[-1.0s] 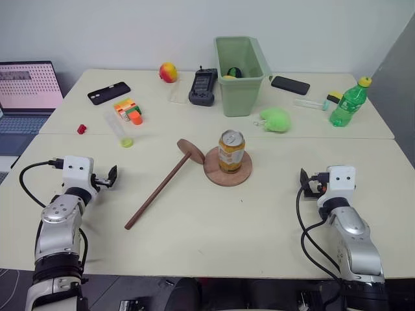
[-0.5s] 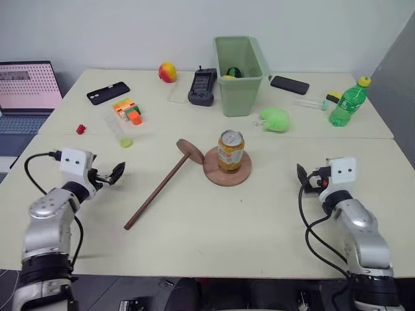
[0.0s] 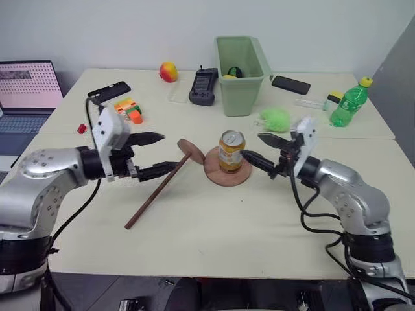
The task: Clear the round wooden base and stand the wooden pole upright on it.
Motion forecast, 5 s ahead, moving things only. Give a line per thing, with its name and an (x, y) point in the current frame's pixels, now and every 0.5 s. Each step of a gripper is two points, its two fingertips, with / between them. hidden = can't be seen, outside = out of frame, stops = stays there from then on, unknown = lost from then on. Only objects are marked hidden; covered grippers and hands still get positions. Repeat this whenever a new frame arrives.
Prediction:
yellow drink can: (231, 152) (229, 152) (226, 152) (225, 151) (270, 122) (317, 127) (320, 129) (322, 128) (326, 129) stops
left gripper: (182, 165)/(165, 137) (192, 163)/(179, 135) (196, 167)/(183, 138) (196, 166)/(182, 137) (211, 162)/(198, 132) (230, 158)/(218, 126) (229, 157)/(217, 126) (207, 152)/(194, 121) (191, 173)/(179, 150) (181, 185)/(171, 170) (178, 178)/(174, 171)
right gripper: (240, 152)/(257, 135) (222, 153)/(241, 137) (212, 149)/(233, 133) (211, 148)/(231, 133) (256, 115)/(281, 104) (306, 115)/(331, 111) (308, 117)/(333, 113) (315, 98)/(346, 95) (262, 170)/(278, 149) (230, 214)/(237, 183) (235, 211)/(243, 182)

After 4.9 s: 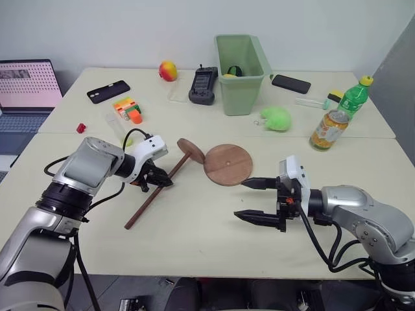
yellow drink can: (328, 130) (330, 131) (331, 131) (333, 132) (333, 132) (331, 132) (329, 132) (324, 135) (319, 139) (320, 138) (324, 136)
wooden pole with disc top: (169, 177) (191, 143) (214, 109) (239, 87) (240, 95) (241, 98) (242, 102) (238, 107) (233, 115) (230, 115) (227, 109)
left gripper: (173, 183)/(169, 177) (197, 154)/(193, 149) (221, 125)/(216, 122) (246, 108)/(241, 106) (244, 116)/(240, 113) (244, 120)/(239, 117) (245, 123)/(241, 120) (242, 129)/(238, 125) (238, 136)/(234, 132) (236, 137)/(232, 133) (232, 141)/(227, 136)
right gripper: (233, 213)/(241, 183) (241, 203)/(253, 176) (248, 192)/(265, 168) (250, 189)/(270, 167) (249, 191)/(270, 170) (249, 186)/(270, 167) (249, 184)/(271, 165) (250, 181)/(272, 163) stops

